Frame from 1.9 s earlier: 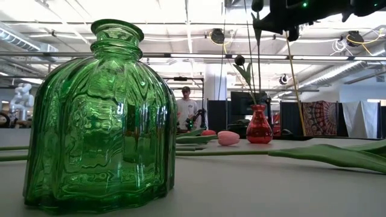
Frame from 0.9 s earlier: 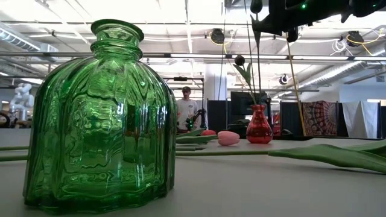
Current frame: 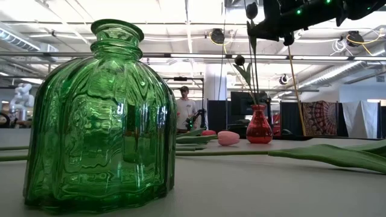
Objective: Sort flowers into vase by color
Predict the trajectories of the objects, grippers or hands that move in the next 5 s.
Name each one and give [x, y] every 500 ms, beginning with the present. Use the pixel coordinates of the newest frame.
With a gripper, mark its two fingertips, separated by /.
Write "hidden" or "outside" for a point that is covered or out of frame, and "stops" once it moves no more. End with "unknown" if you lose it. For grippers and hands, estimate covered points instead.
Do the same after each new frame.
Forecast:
dark purple tulip: [254, 48] [253, 71] [252, 76] stops
robot's left gripper: outside outside outside outside outside outside outside outside outside outside [134, 9]/[135, 0]
robot's right gripper: [248, 34]/[250, 36] [250, 34]/[257, 37] [269, 18]/[272, 24] [273, 1]/[269, 14] [278, 3]/[269, 19] outside/[271, 17] [269, 12]/[265, 29] [268, 11]/[265, 31] [268, 15]/[265, 31] [267, 19]/[264, 32] [267, 19]/[264, 32]

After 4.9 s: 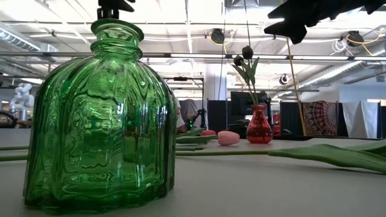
dark purple tulip: [121, 152] [121, 152] [121, 152] [121, 152] [121, 152] [121, 152] [121, 152] [121, 152] [120, 152] [119, 150] [120, 124]
robot's left gripper: [134, 5]/outside [129, 24]/[132, 16] [91, 47]/[93, 40] [32, 56]/[35, 44] outside outside outside outside outside outside outside
robot's right gripper: [267, 19]/[264, 32] [267, 19]/[264, 32] [267, 19]/[264, 33] [261, 32]/[259, 44] [256, 47]/[256, 59] stops

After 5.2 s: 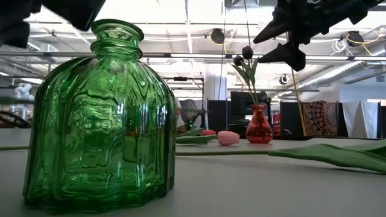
robot's left gripper: outside [69, 20]/[69, 20] outside outside outside outside outside outside outside outside outside
robot's right gripper: [254, 44]/[258, 61] [255, 31]/[257, 54] outside/[247, 12] outside outside outside outside outside outside outside outside

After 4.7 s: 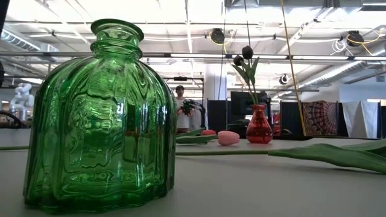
dark purple tulip: hidden hidden hidden hidden hidden [324, 6] [320, 11] [302, 13] [281, 15] [265, 18] [250, 31]
robot's right gripper: outside outside outside outside outside outside [315, 6]/[315, 6] [300, 20]/[300, 20] [276, 24]/[276, 24] [262, 30]/[262, 30] [246, 45]/[246, 45]

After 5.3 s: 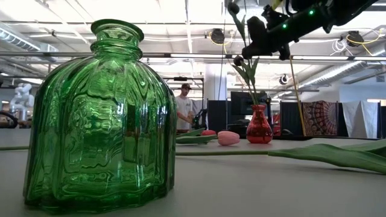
dark purple tulip: [243, 40] [241, 48] [234, 71] stops
robot's right gripper: [243, 55]/[243, 55] [241, 65]/[242, 65] [240, 65]/[242, 66] [243, 54]/[250, 59] [253, 34]/[258, 41] [259, 15]/[260, 29] [278, 1]/[275, 24] [290, 11]/[287, 33] [306, 25]/[302, 46] [308, 28]/[303, 49] [308, 28]/[303, 49]

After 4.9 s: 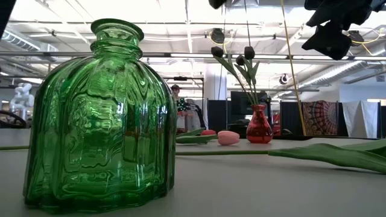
red tulip: [314, 156] [314, 156] [314, 156] [314, 156] [314, 156] [314, 156] [314, 156] [309, 153] [293, 107] [245, 45] [191, 9]
robot's left gripper: outside [271, 43]/[274, 33] [269, 92]/[271, 87] [278, 111]/[281, 108] [275, 123]/[279, 122] [272, 142]/[276, 142] [273, 143]/[275, 143] [273, 141]/[273, 141] [264, 108]/[264, 108] [237, 37]/[237, 37] [187, 11]/[187, 11]

